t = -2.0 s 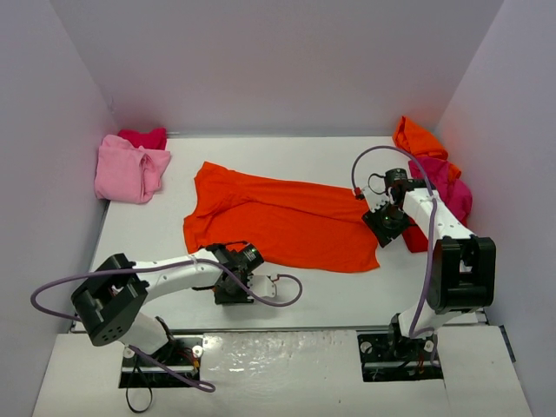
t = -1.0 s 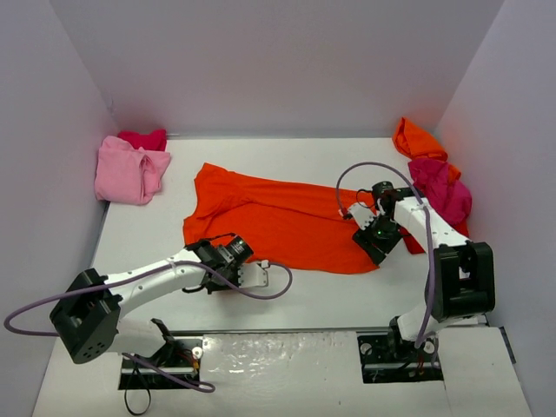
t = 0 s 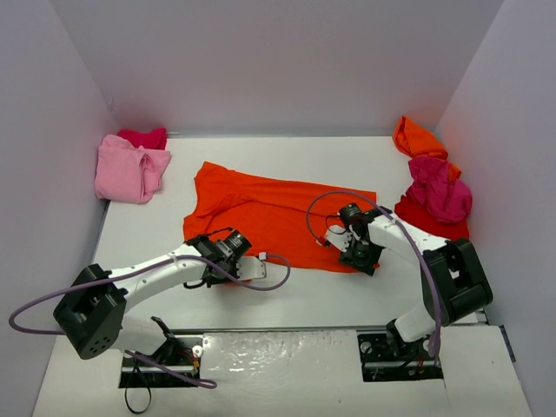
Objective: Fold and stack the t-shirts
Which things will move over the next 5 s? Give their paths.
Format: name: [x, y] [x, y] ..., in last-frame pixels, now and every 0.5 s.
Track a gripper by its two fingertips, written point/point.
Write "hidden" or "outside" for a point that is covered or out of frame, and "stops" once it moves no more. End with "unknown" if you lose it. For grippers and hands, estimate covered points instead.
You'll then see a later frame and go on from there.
robot's left gripper: [211, 273]/[212, 274] [211, 273]/[211, 275] [210, 274]/[210, 275] [194, 242]/[195, 244] [188, 254]/[188, 256] [191, 239]/[192, 241] [204, 203]/[205, 205] [210, 177]/[211, 179] [205, 170]/[205, 172] [202, 164]/[203, 166] [204, 166]/[206, 179]
robot's right gripper: [370, 274]/[375, 260] [369, 276]/[374, 262] [372, 271]/[374, 266] [374, 263]/[375, 261] [379, 262]/[380, 260] [373, 248]/[374, 245] [374, 221]/[375, 219] [375, 216]/[376, 215] [372, 214]/[373, 213] [369, 209]/[370, 208] [365, 210]/[372, 201]

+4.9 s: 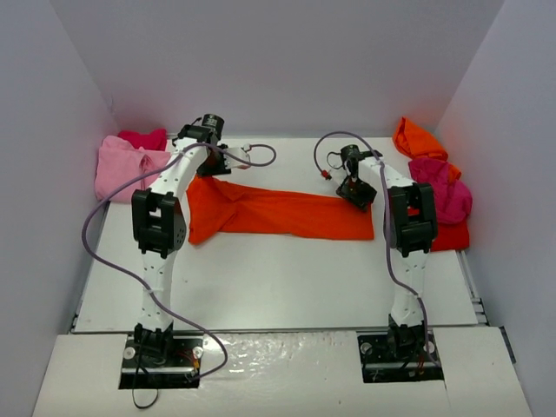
robot's left gripper: [204, 167]/[205, 177] [199, 160]/[204, 180] [189, 215]/[193, 233] [197, 222]/[201, 238] [193, 215]/[198, 230] [198, 220]/[200, 224] [196, 213]/[196, 214] [191, 205]/[191, 207] [195, 186]/[195, 188] [201, 190]/[201, 193] [203, 182]/[205, 196]
robot's right gripper: [365, 210]/[371, 202] [367, 198]/[380, 185] [345, 200]/[354, 188] [344, 205]/[353, 193] [344, 209]/[353, 198] [345, 212]/[353, 201] [351, 223]/[354, 218] [353, 224]/[355, 222] [356, 224]/[357, 222] stops

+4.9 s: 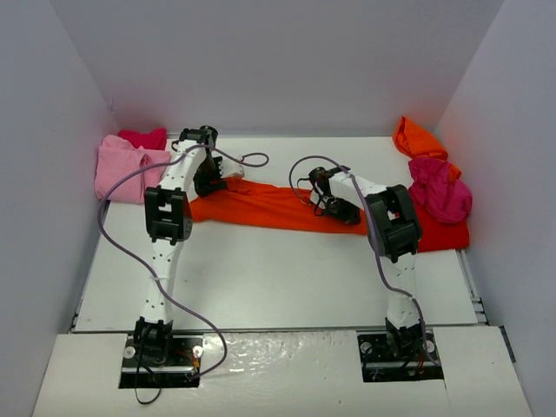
orange t-shirt: [278, 206] [279, 204] [279, 205] [280, 205] [280, 205] [280, 205] [285, 207] [292, 218] [284, 226] [272, 235] [261, 243]
robot's left gripper: [202, 184]/[205, 197] [198, 150]/[204, 168] [216, 152]/[221, 172] [227, 191]/[227, 193] [217, 205]/[218, 206] [211, 222]/[211, 224] [211, 228]/[212, 229] [208, 207]/[208, 208] [222, 190]/[222, 192] [216, 178]/[217, 180] [214, 176]/[215, 177]
robot's right gripper: [358, 224]/[359, 221] [357, 223]/[360, 219] [362, 219]/[366, 213] [377, 203]/[378, 201] [370, 194]/[371, 192] [367, 199]/[368, 197] [369, 203]/[370, 202] [373, 242]/[373, 240] [339, 278]/[338, 276] [308, 300]/[308, 299] [288, 305]/[288, 303]

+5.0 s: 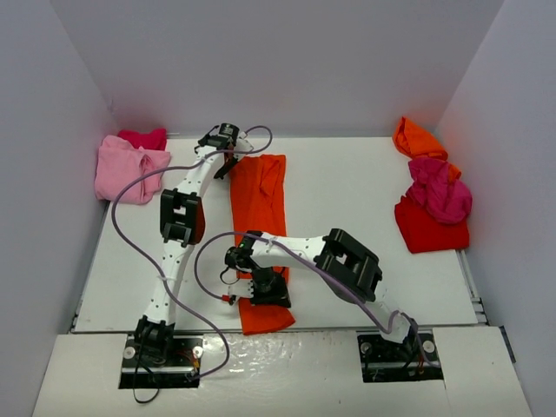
orange t-shirt: [261, 243] [261, 243] [261, 243] [260, 240] [255, 229] stops
robot's left gripper: [214, 176]/[215, 177] [212, 148]/[214, 149] [234, 180]/[235, 182] [232, 178]/[234, 181] [223, 162]/[234, 175] [244, 187]/[253, 206] [242, 269]/[243, 284] [252, 270]/[253, 286] [245, 248]/[249, 262] stops
robot's right gripper: [288, 307]/[288, 305] [304, 242]/[304, 240] [339, 218]/[340, 215] [342, 223]/[343, 221] [341, 226]/[342, 223] [364, 199]/[370, 192] [376, 193]/[391, 182] [377, 217]/[408, 213] [365, 202]/[397, 204] [361, 192]/[386, 189] [359, 186]/[383, 182]

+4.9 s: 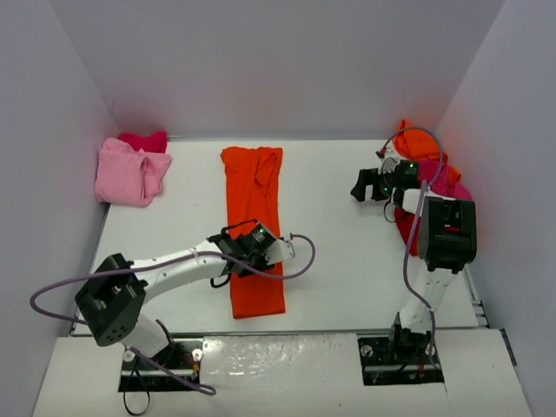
robot's left gripper: [241, 248]/[245, 261] [242, 248]/[246, 260] [243, 250]/[246, 261] [250, 275]/[251, 284] [252, 289]/[252, 298] [258, 298]/[258, 307] [264, 306]/[264, 315] [273, 308]/[272, 316] [272, 311]/[272, 319] [273, 311]/[273, 318] [274, 312]/[274, 314]
robot's right gripper: [353, 189]/[376, 184] [385, 207]/[412, 210] [357, 214]/[385, 211] stops

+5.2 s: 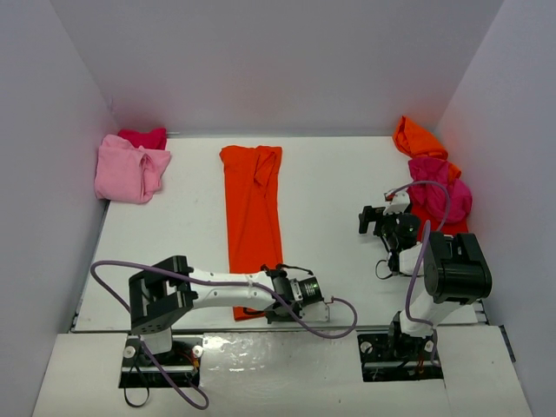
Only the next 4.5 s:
orange t-shirt: [254, 231] [252, 231] [255, 245] [256, 242] [255, 228] stops
robot's left gripper: [273, 311]/[273, 313] [263, 305]/[263, 307] [268, 322]/[267, 324] [275, 277]/[275, 280] [260, 227]/[260, 229] [263, 220]/[263, 222] [265, 200]/[265, 217] [261, 212]/[261, 228] [252, 277]/[252, 293] [258, 279]/[258, 283]

